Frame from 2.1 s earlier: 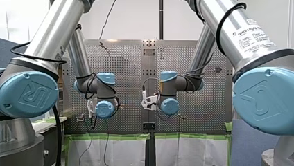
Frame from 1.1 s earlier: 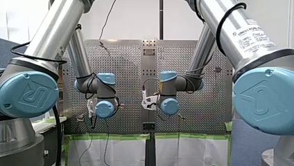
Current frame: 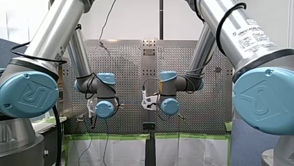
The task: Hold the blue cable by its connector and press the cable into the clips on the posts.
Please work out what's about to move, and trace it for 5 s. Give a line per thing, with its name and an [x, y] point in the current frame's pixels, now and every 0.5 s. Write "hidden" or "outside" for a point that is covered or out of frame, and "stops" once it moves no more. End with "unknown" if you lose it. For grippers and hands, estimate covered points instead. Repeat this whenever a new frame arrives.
blue cable: [107, 133] [107, 133] [107, 133] [107, 133] [107, 134] [107, 135] [109, 137] [110, 138] [112, 132] [110, 125] [104, 119]
robot's left gripper: [116, 101] [116, 101] [116, 101] [116, 101] [115, 101] [116, 101] [118, 110] [119, 112] [121, 100] [115, 87] [107, 79]
robot's right gripper: [157, 98] [157, 98] [157, 98] [157, 98] [157, 107] [158, 116] [158, 116] [160, 113] [156, 91] [151, 74] [145, 72]

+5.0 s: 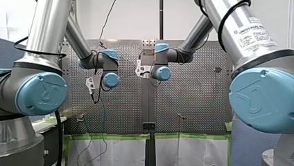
blue cable: [104, 119] [98, 112] [93, 104] [88, 98] [87, 95] [86, 92] [84, 90] [83, 89] [82, 89] [82, 89] [84, 91]
robot's left gripper: [107, 79] [97, 70] [93, 56] [91, 46] [91, 42] [91, 44] [90, 44] [91, 43] [90, 45] [90, 44] [91, 47]
robot's right gripper: [145, 72] [139, 65] [134, 58] [134, 47] [134, 44] [134, 43] [135, 42] [136, 42] [138, 46] [138, 51] [141, 48]

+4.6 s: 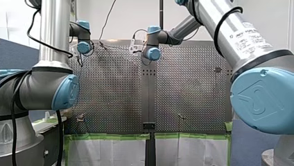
blue cable: [82, 89] [84, 91] [85, 94] [90, 97] stops
robot's left gripper: [91, 45] [91, 47] [90, 48] [93, 53] [92, 55] [93, 51] [94, 49] [98, 42] [97, 45] [98, 42] [99, 41]

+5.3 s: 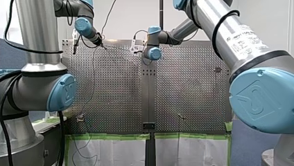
robot's left gripper: [99, 41] [101, 42] [108, 45] [111, 45] [109, 44] [112, 46] [113, 48] [111, 48] [113, 48] [109, 48] [110, 48]

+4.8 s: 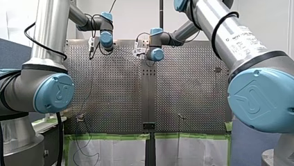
blue cable: [90, 98] [90, 98] [89, 98] [86, 94] [83, 88] [85, 82] [91, 77] [98, 77] [105, 79] [111, 81] [117, 83]
robot's left gripper: [109, 48] [110, 48] [111, 50] [116, 64] [119, 78] [122, 89] [128, 100] [133, 106] [138, 112] [144, 114] [156, 124]
robot's right gripper: [141, 55] [141, 55] [142, 61] [146, 72] [149, 80] [155, 89] [163, 99] [173, 119] [186, 126] [196, 126] [204, 121]

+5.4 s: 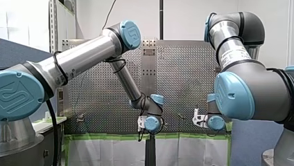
robot's left gripper: [161, 122] [165, 124] [168, 120] [170, 121] [169, 117] [169, 116] [169, 119] [167, 116] [166, 114] stops
robot's right gripper: [207, 121] [216, 125] [216, 118] [216, 117] [217, 116] [217, 117] [216, 116] [216, 113] [215, 113] [214, 111] [213, 114]

